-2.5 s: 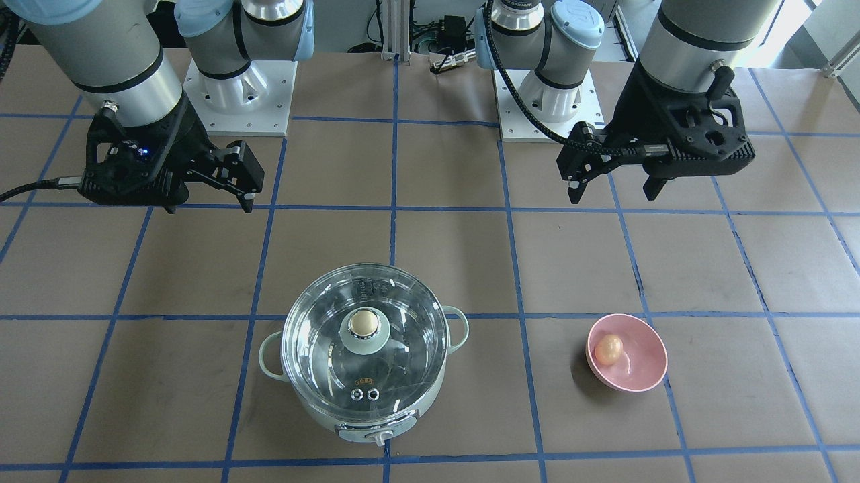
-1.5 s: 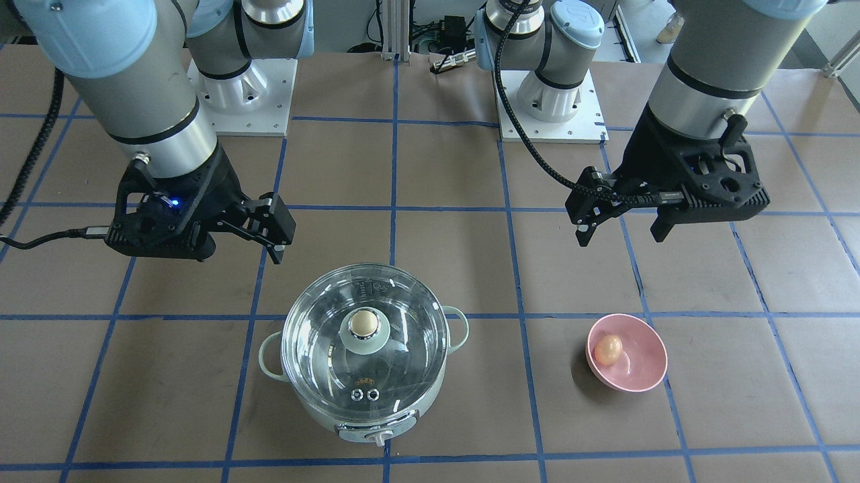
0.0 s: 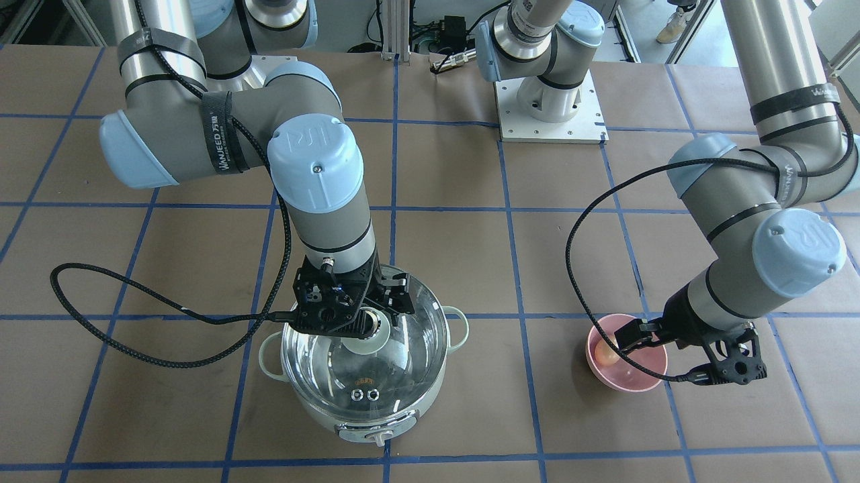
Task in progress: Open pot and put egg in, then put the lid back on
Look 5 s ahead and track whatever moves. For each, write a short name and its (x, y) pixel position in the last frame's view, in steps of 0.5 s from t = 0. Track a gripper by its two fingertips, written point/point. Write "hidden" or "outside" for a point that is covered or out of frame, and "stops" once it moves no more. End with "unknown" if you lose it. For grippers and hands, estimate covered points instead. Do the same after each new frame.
glass pot lid with knob: (365, 337) (365, 337) (365, 337) (350, 328) (335, 319) (282, 303) (211, 303) (144, 302) stops
brown egg: (609, 349) (609, 351) (609, 353) (608, 353) (608, 354) (610, 354) (623, 336) (635, 318) (618, 289) (545, 302) (458, 325)
robot's left gripper: (676, 342)/(625, 348) (655, 337)/(608, 346) (646, 341)/(604, 349) (641, 341)/(596, 350) (637, 342)/(594, 351) (627, 344)/(596, 350) (623, 345)/(601, 350) (642, 307)/(618, 312) (598, 272)/(568, 275) (497, 294)/(465, 292) (425, 329)/(394, 326)
robot's right gripper: (394, 323)/(334, 318) (390, 327)/(342, 323) (384, 326)/(352, 324) (384, 323)/(352, 322) (373, 305)/(340, 306) (303, 280)/(267, 282) (209, 271)/(169, 275) (163, 273)/(122, 278) stops

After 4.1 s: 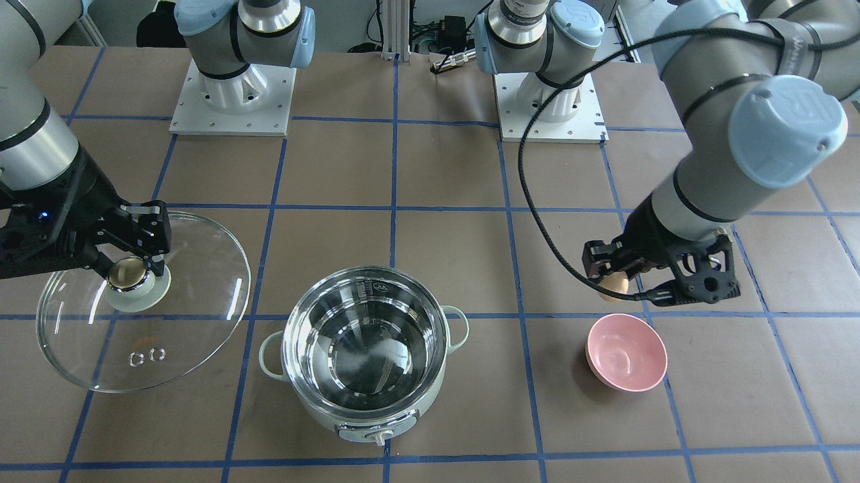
glass pot lid with knob: (144, 302) (146, 303) (148, 304) (149, 304) (150, 304) (150, 303) (150, 303) (150, 303) (151, 303) (152, 302) (162, 301)
brown egg: (614, 283) (527, 306) (440, 330) hidden hidden hidden hidden hidden hidden (382, 346) (380, 355)
robot's left gripper: (574, 272)/(543, 274) (479, 305)/(447, 304) (419, 330)/(388, 327) (402, 335)/(374, 333) (396, 340)/(368, 338) (394, 339)/(367, 337) (393, 341)/(366, 339) (394, 343)/(366, 341) (399, 344)/(359, 341) (407, 329)/(351, 324) (468, 277)/(406, 274)

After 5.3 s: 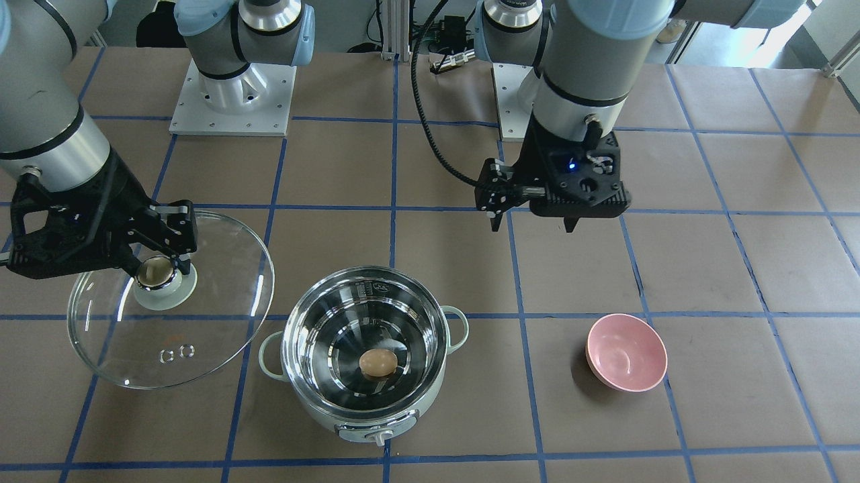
glass pot lid with knob: (171, 301) (239, 309) (308, 317) (348, 324) (360, 330) (370, 334) (370, 333) (369, 331) (366, 333) stops
robot's left gripper: (563, 228)/(497, 228) (640, 176)/(571, 177) (648, 172)/(580, 173) (646, 175)/(578, 176) (644, 176)/(576, 177) stops
robot's right gripper: (186, 271)/(146, 278) (266, 269)/(229, 273) (344, 289)/(309, 293) (385, 302)/(353, 306) (390, 308)/(358, 312) (389, 310)/(358, 314) (388, 311)/(357, 315) (388, 312)/(356, 316) (381, 316)/(350, 320) stops

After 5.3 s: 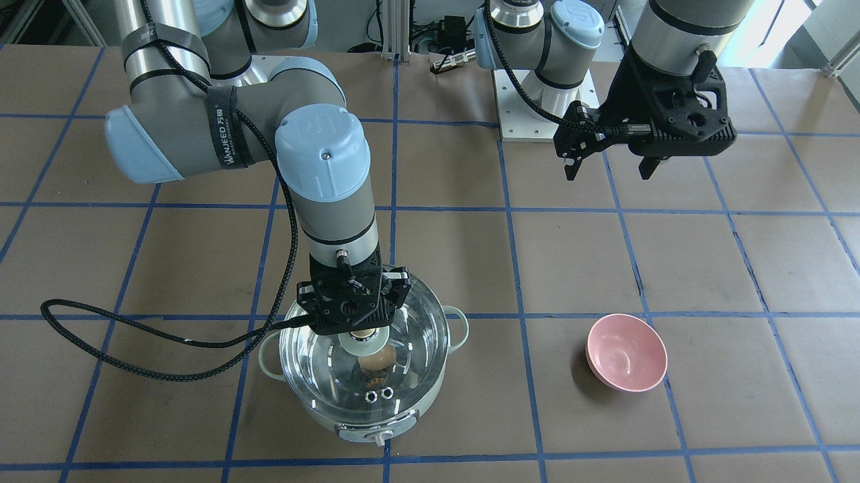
robot's right gripper: (380, 324)/(348, 328) (380, 323)/(347, 328) (380, 323)/(347, 327) (380, 322)/(348, 327) (380, 321)/(348, 326) (380, 322)/(348, 326) (379, 322)/(347, 327) (379, 322)/(346, 327) (387, 302)/(324, 311) (314, 250)/(243, 250) (272, 209)/(200, 205)

